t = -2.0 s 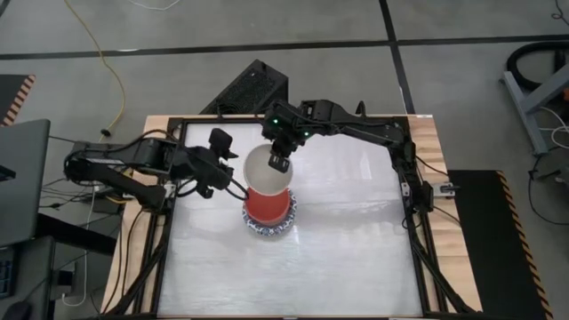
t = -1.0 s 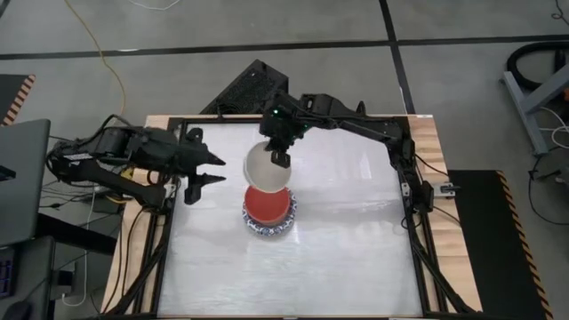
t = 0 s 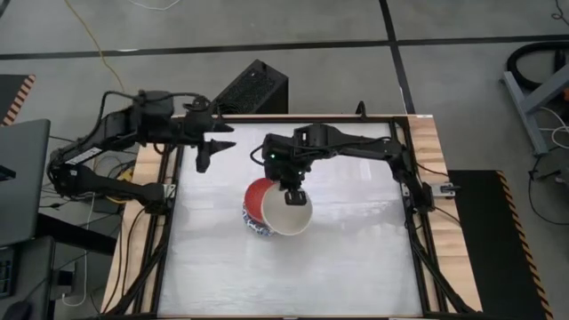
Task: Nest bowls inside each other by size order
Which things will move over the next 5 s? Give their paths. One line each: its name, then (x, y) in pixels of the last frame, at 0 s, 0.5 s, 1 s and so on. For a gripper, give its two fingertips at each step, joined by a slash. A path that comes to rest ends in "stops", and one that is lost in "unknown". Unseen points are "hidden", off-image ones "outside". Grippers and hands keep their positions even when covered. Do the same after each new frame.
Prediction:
white bowl: (286, 210) (273, 189) (269, 190) (268, 198) (269, 203) (272, 202) (276, 201) stops
red bowl: (268, 202) (268, 202) (268, 202) (268, 203) (269, 204) (273, 204) (276, 203) stops
robot's left gripper: (234, 130)/(236, 142) (221, 155)/(224, 165) (235, 164)/(239, 174) (217, 108)/(223, 120) (230, 133)/(232, 144) (218, 165)/(223, 173) (219, 179)/(224, 187) (219, 175)/(224, 183) (215, 167)/(220, 175) (224, 143)/(226, 152) (212, 122)/(211, 133)
robot's right gripper: (281, 191)/(281, 191) (267, 171)/(267, 171) (261, 169)/(261, 169) (254, 184)/(254, 184) (268, 184)/(268, 184) (274, 178)/(274, 178) (275, 182)/(275, 180) (278, 185)/(279, 179) (279, 183)/(279, 174) (271, 168)/(270, 160) (317, 128)/(316, 117)

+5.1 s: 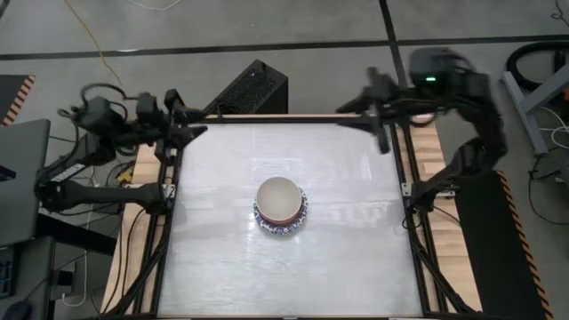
robot's left gripper: (209, 114)/(208, 126) (201, 98)/(201, 113) (213, 130)/(213, 142) (217, 150)/(216, 160) (215, 156)/(213, 165) (213, 158)/(213, 167) (222, 165)/(223, 173) (223, 168)/(223, 176) (227, 175)/(227, 182) (230, 188)/(229, 194) (230, 181)/(231, 188)
robot's right gripper: (332, 124)/(331, 112) (364, 135)/(364, 124) (380, 144)/(379, 133) (355, 171)/(352, 161) (369, 176)/(367, 166) (384, 167)/(383, 158) (384, 168)/(383, 160) (365, 177)/(365, 170) (360, 182)/(360, 175) (358, 194)/(358, 189) (357, 196)/(356, 190)

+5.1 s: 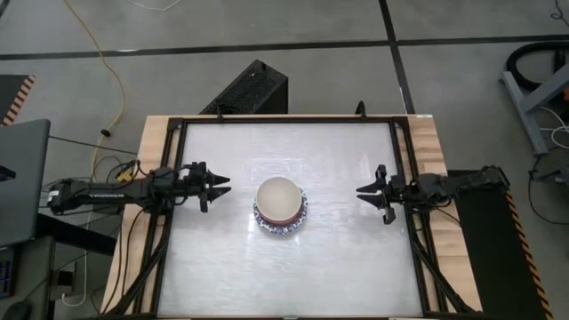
robot's right gripper: (356, 197)/(355, 190) (355, 182)/(355, 177) stops

